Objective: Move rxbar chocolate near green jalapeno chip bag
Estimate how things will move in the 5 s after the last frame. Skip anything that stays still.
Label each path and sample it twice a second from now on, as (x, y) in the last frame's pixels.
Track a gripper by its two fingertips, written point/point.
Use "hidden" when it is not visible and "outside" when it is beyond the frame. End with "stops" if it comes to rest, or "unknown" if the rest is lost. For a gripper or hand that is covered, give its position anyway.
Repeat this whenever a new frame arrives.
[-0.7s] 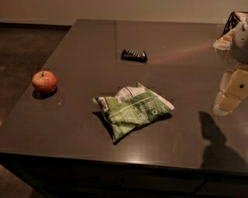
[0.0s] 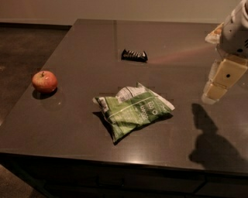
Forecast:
black rxbar chocolate bar: (134, 56) (134, 56) (134, 56) (134, 56) (134, 56) (134, 56) (134, 56) (133, 56) (132, 55) (135, 61) (137, 70)
robot gripper: (208, 102)/(207, 39) (180, 76)/(187, 28) (160, 64)/(172, 26) (146, 61)/(159, 28) (136, 63)/(149, 34) (132, 66)/(145, 39) (130, 67)/(140, 45) (131, 64)/(137, 50) (133, 57)/(135, 53) (137, 61)/(138, 57) (141, 69)/(141, 65)

